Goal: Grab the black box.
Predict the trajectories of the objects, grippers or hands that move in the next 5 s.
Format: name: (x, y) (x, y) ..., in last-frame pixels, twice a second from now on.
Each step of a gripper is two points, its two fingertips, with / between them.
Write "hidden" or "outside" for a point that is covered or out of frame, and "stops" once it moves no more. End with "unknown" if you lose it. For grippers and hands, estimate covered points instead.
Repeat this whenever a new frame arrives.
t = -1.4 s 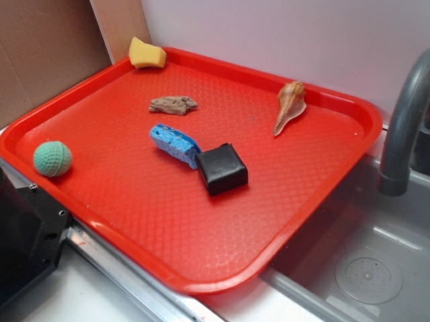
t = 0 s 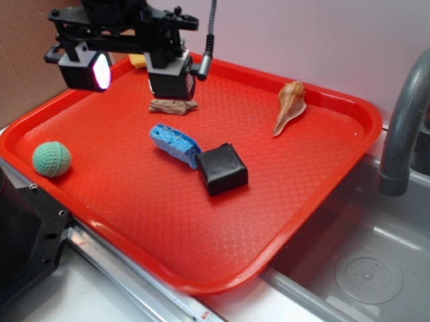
black box: (222, 170) (222, 170) (222, 170) (222, 170) (213, 172) (203, 172) (207, 172) (199, 165) (204, 140) (221, 159) (225, 163)
robot's right gripper: (108, 94)/(174, 100) (109, 94)/(176, 100) (174, 167)/(238, 169) (219, 172)/(280, 169) (190, 179)/(251, 178) (174, 172)/(234, 171) (191, 176)/(248, 180) (188, 170)/(237, 177) (184, 129)/(240, 136) (190, 144)/(248, 155) (201, 147)/(250, 167)

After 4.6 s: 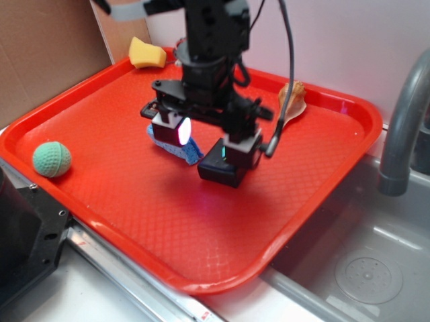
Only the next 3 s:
black box: (225, 163) (225, 163) (226, 164) (244, 159) (228, 163) (160, 88) (91, 13)
green ball: (52, 159) (52, 159) (52, 159) (63, 152) (71, 135) (67, 117) (62, 100)
robot's right gripper: (189, 146)/(245, 161) (203, 149)/(253, 168) (220, 158)/(272, 176) (231, 165)/(282, 183) (222, 168)/(254, 182) (202, 115)/(230, 129) (113, 14)/(137, 22)

